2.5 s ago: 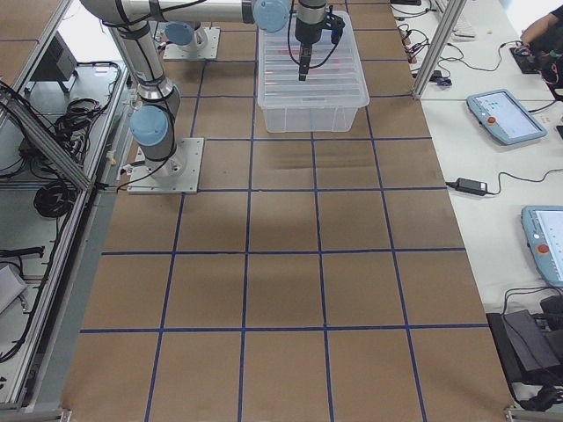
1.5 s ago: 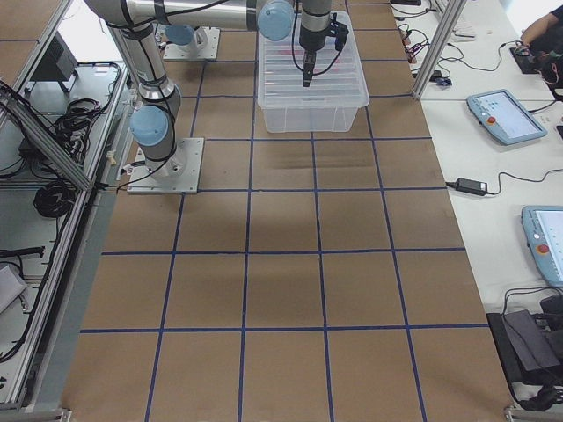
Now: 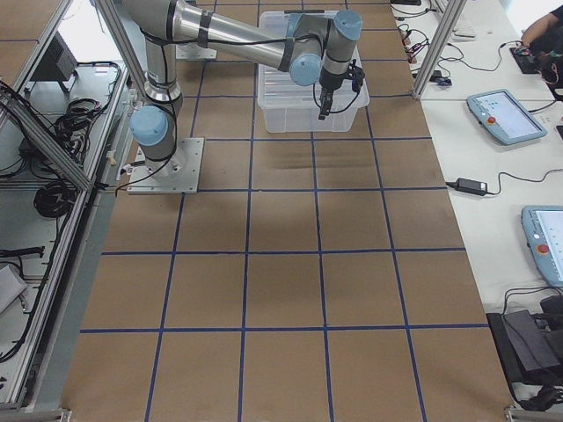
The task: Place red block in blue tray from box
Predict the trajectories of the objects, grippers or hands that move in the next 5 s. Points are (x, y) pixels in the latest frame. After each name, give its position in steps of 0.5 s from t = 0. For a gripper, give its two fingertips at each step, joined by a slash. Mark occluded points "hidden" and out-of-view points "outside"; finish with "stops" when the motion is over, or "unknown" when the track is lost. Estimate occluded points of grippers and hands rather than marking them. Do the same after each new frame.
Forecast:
clear plastic box lid: (311, 56) (312, 61) (312, 66) (312, 73) (312, 80) (312, 83) (312, 86) stops
robot's left gripper: outside outside outside outside outside outside outside outside (317, 15)/(319, 26) (314, 25)/(317, 37) (307, 32)/(311, 43)
robot's right gripper: (322, 101)/(321, 119) (324, 108)/(323, 127) (327, 116)/(326, 135) (328, 123)/(327, 143) (328, 132)/(329, 153) (328, 141)/(329, 161) (328, 142)/(330, 163) (328, 142)/(330, 163) (328, 141)/(330, 162) (328, 129)/(330, 150) (324, 104)/(325, 125)

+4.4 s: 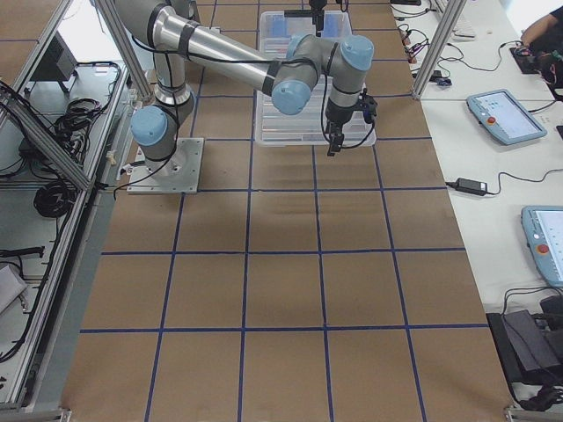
robot's left gripper: (315, 23)/(318, 35) (309, 30)/(313, 42) (306, 37)/(310, 48) (307, 41)/(311, 52) (307, 43)/(310, 55) (307, 47)/(311, 59) (309, 52)/(311, 61) (310, 52)/(311, 57) (313, 41)/(314, 46) (316, 24)/(317, 29) (316, 9)/(318, 13)
robot's right gripper: (329, 134)/(331, 155) (324, 107)/(326, 128) (322, 102)/(324, 123) stops

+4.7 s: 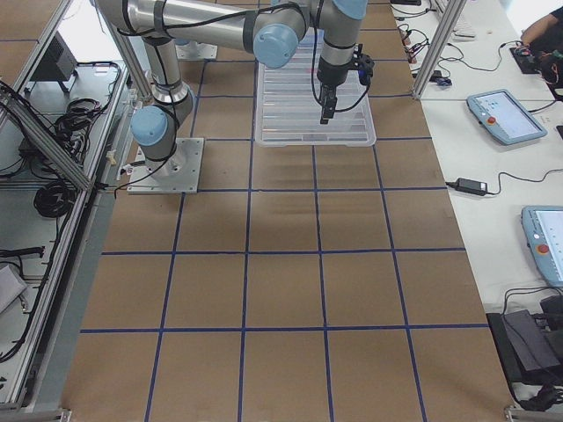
robot's left gripper: (316, 20)/(317, 24) (316, 3)/(317, 8) outside (306, 14)/(306, 16) (304, 21)/(303, 24) (309, 6)/(307, 14) outside outside outside outside outside
robot's right gripper: (323, 102)/(324, 123) (322, 102)/(324, 124) (322, 105)/(324, 127) (323, 109)/(325, 131) (328, 125)/(330, 147) (325, 144)/(327, 166) (324, 149)/(325, 171) (321, 150)/(322, 172) (321, 149)/(322, 171) (322, 147)/(321, 168) (323, 139)/(322, 160)

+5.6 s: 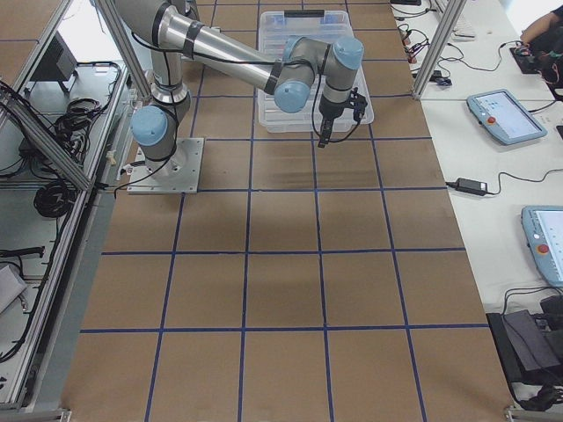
clear plastic box lid: (313, 69) (312, 65) (312, 61) stops
robot's right gripper: (324, 127)/(321, 147) (324, 119)/(321, 138) (324, 115)/(321, 133) (323, 112)/(321, 130) (323, 110)/(321, 128) (324, 108)/(322, 126) (327, 103)/(325, 121) (315, 77)/(313, 96) (303, 61)/(303, 79) (302, 58)/(303, 75) (302, 56)/(302, 74)

